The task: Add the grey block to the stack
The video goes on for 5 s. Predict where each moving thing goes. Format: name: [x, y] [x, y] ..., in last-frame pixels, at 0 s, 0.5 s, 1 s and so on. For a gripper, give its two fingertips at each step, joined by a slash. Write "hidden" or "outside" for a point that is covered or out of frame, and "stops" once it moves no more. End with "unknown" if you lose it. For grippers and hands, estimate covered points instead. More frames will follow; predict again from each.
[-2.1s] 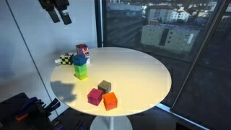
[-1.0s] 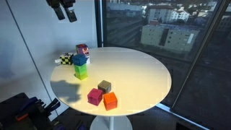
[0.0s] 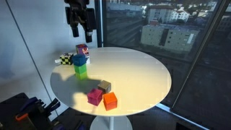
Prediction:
gripper: [88, 43]/[77, 38] [97, 55]/[85, 49] [104, 60]/[91, 54] [105, 59]/[92, 53] [105, 61]/[91, 55] [107, 70]/[95, 63] [110, 79]/[98, 73] [111, 87]/[99, 81] [111, 87]/[99, 82] [111, 87]/[99, 83] [110, 88]/[103, 85]

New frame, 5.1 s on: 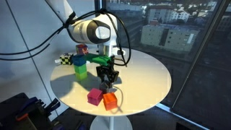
grey block: [106, 87] [105, 84] [100, 75] [97, 65] [93, 59] [89, 53] [86, 49] [82, 49] [79, 50] stops
gripper: [110, 88]/[103, 85] [109, 83]/[103, 80] [104, 75]/[98, 72] [101, 63]/[95, 62] [96, 55]/[91, 54] [92, 50]/[87, 49] [89, 47]/[84, 47] [85, 48]/[80, 47] [81, 49]/[76, 48] stops

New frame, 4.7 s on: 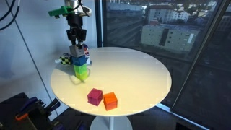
gripper: [80, 49]/[75, 49] [80, 50]/[75, 49] [81, 51]/[76, 50] [84, 49]/[74, 48] [84, 48]/[74, 47] [82, 41]/[72, 40] [81, 39]/[71, 37] [74, 35]/[63, 33] [64, 26]/[53, 25] [63, 18]/[50, 18] [67, 16]/[54, 16]

